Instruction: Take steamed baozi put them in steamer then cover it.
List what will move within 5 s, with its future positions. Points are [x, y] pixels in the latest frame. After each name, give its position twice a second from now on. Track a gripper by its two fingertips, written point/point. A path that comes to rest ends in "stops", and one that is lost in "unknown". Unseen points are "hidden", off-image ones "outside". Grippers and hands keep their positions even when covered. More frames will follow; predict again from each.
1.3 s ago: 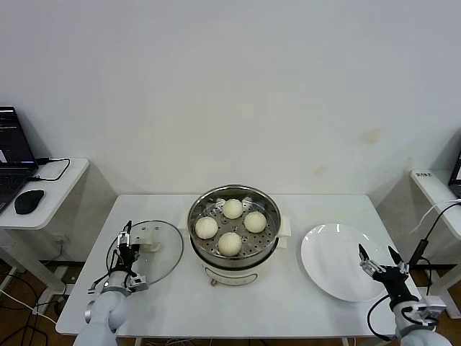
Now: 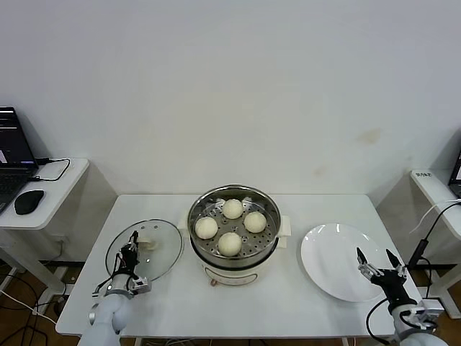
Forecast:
glass lid with cream handle: [144, 252] [133, 250] [112, 249] [106, 227] [150, 209] [201, 205] [230, 216] [236, 219] stops
robot's left gripper: [137, 229]/[138, 230] [128, 225]/[129, 227] [103, 224]/[104, 226] [95, 201]/[96, 203] [134, 181]/[135, 183] [189, 176]/[190, 178] [227, 186]/[227, 188] [233, 188]/[233, 190] [232, 191]/[232, 193] stops
robot's right gripper: [390, 252]/[363, 248] [390, 251]/[363, 246] [387, 252]/[360, 248] [386, 252]/[358, 249] [383, 256]/[356, 252] [384, 258]/[356, 253] [384, 260]/[357, 255] stops

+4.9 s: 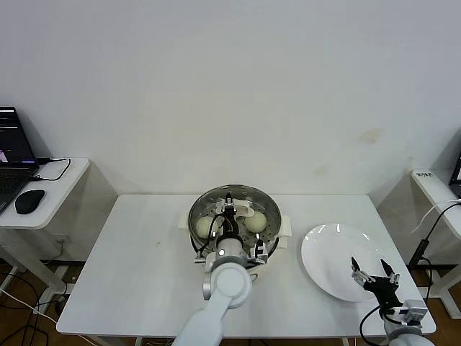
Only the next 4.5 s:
robot's left gripper: [232, 192]/[232, 194] [233, 193]/[233, 195] [233, 189]/[233, 199] [232, 184]/[234, 206] [228, 187]/[232, 209] [207, 188]/[214, 212] [153, 193]/[175, 214] [127, 246]/[158, 256] [119, 273]/[152, 278] [111, 284]/[146, 289]
robot's right gripper: [384, 262]/[357, 258] [384, 262]/[357, 258] [384, 262]/[357, 258] [385, 263]/[358, 259] [386, 263]/[358, 259] [383, 263]/[355, 260] [368, 260]/[339, 260] [352, 267]/[324, 269] [349, 271]/[320, 274] [347, 272]/[319, 276]

